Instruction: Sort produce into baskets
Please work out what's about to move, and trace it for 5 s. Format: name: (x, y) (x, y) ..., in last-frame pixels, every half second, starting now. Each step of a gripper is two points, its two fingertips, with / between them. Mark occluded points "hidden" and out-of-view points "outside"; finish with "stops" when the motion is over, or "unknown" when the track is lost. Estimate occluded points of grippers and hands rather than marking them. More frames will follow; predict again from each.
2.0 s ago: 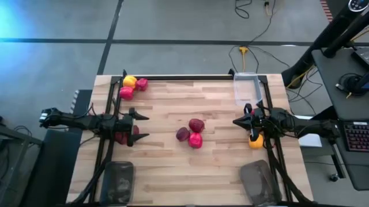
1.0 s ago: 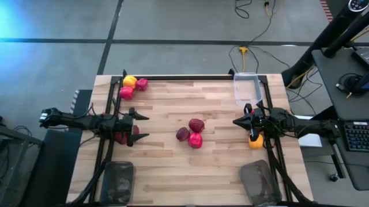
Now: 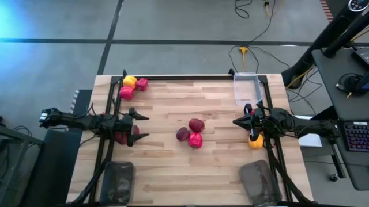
small red onion: (133, 132) (133, 132) (133, 132) (133, 132) (133, 132) (133, 132) (134, 140) (134, 149) (134, 159) (130, 162) (126, 165)
robot's left gripper: (149, 120)/(149, 134) (147, 112)/(150, 126) (134, 93)/(136, 100) (151, 106)/(153, 116) (143, 115)/(152, 127) (131, 123)/(143, 131) (128, 128)/(140, 134) (137, 129)/(145, 135) (136, 155)/(137, 167) (118, 166)/(117, 178) (121, 162)/(121, 175)

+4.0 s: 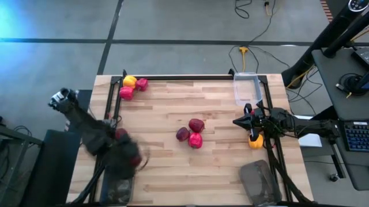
small red onion: (134, 159) (130, 162) (126, 165) (123, 167) stops
robot's left gripper: (136, 155)/(137, 167) (118, 166)/(117, 178) (121, 162)/(121, 175) (119, 160)/(119, 176) (131, 140)/(132, 156) (135, 120)/(137, 134) (122, 121)/(122, 135) (119, 123)/(123, 137) (119, 122)/(124, 135) (118, 124)/(120, 138) (129, 124)/(131, 136)

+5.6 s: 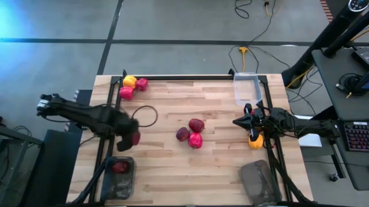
large red onion: (133, 137) (129, 159) (125, 180) (122, 193) stops
small purple onion: (183, 135) (183, 135) (183, 135) (183, 135) (183, 135) (183, 135) (183, 135) (183, 133) hidden hidden (129, 173)
robot's left gripper: (130, 133)/(130, 144) (109, 161)/(105, 172) (111, 159)/(109, 171) (132, 138)/(133, 153) (158, 122)/(165, 135) (174, 125)/(182, 138) (180, 127)/(188, 139) (181, 126)/(189, 136) (182, 127)/(188, 134) (152, 147)/(160, 155) (124, 167)/(132, 173)
robot's right gripper: (232, 123)/(232, 123) (232, 123)/(232, 123) (232, 123)/(232, 123) (232, 123)/(232, 123) (232, 123)/(232, 123) (232, 123)/(232, 123) (232, 123)/(232, 123) (232, 123)/(232, 123) (232, 123)/(232, 123) (234, 120)/(234, 120) (235, 108)/(235, 108)

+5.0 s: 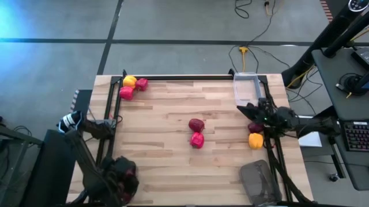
large red onion: (197, 125) (197, 125) (197, 125) (196, 125) (186, 130) (173, 134) (169, 134) (170, 134) (171, 134) (165, 134) (140, 156)
red bell pepper: (197, 140) (197, 140) (197, 140) (197, 140) (197, 143) (192, 146) (188, 147) stops
robot's left gripper: (124, 167)/(132, 173) (127, 165)/(135, 171) (126, 160)/(137, 170) (150, 131)/(162, 139) (162, 129)/(172, 137) (162, 132)/(166, 144) (167, 128)/(162, 142) (174, 128)/(167, 140) (174, 131)/(169, 142) (168, 128)/(166, 141) (140, 156)/(142, 168)
robot's right gripper: (235, 108)/(235, 108) (221, 120)/(221, 120) (209, 134)/(210, 133) (209, 125)/(208, 115) (194, 131)/(192, 122) (175, 136)/(175, 127) (186, 143)/(189, 132) (196, 154)/(200, 143) (196, 153)/(200, 141) (208, 135)/(211, 125) (215, 111)/(218, 101)

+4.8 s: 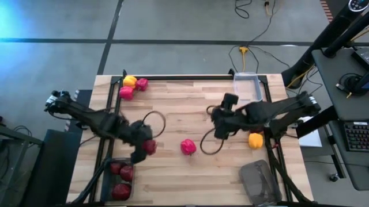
large red onion: (148, 147) (129, 169) (125, 178) (119, 179) (114, 181) stops
small purple onion: (255, 127) (255, 127) (255, 127) hidden hidden hidden hidden (255, 127) (254, 124) (220, 111) (178, 94)
robot's left gripper: (150, 141)/(150, 154) (128, 166)/(133, 178) (120, 175)/(123, 188) (114, 171)/(117, 184) (107, 179)/(110, 194) (126, 156)/(135, 168) (163, 127)/(173, 137) (167, 130)/(174, 143) (161, 125)/(167, 139) (144, 112)/(150, 122) (148, 106)/(154, 114)
robot's right gripper: (213, 118)/(216, 108) (215, 112)/(217, 102) (214, 113)/(216, 103) (215, 127)/(217, 118) (211, 140)/(212, 130) (204, 148)/(205, 138) (236, 137)/(243, 131) (242, 128)/(255, 122) (245, 131)/(258, 128) (218, 123)/(230, 119) (200, 111)/(211, 106)

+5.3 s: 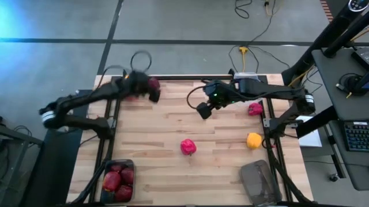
small purple onion: (153, 85) (152, 86) (150, 87) (148, 88) (150, 90) (152, 92) (146, 113) (137, 139) (129, 166) (128, 164) (127, 163)
robot's left gripper: (152, 85)/(160, 90) (153, 76)/(162, 80) (148, 78)/(156, 83) (146, 84)/(154, 90) (146, 86)/(155, 93) (150, 88)/(157, 93) (164, 85)/(171, 92) (151, 136)/(151, 148) (133, 160)/(133, 172) (125, 155)/(125, 169) (127, 151)/(128, 168)
robot's right gripper: (197, 110)/(206, 102) (204, 116)/(211, 106) (207, 117)/(214, 106) (207, 116)/(214, 105) (207, 119)/(216, 110) (209, 121)/(216, 111) (212, 117)/(218, 104) (196, 147)/(202, 131) (185, 182)/(192, 166) (184, 195)/(190, 178) (210, 164)/(215, 147)

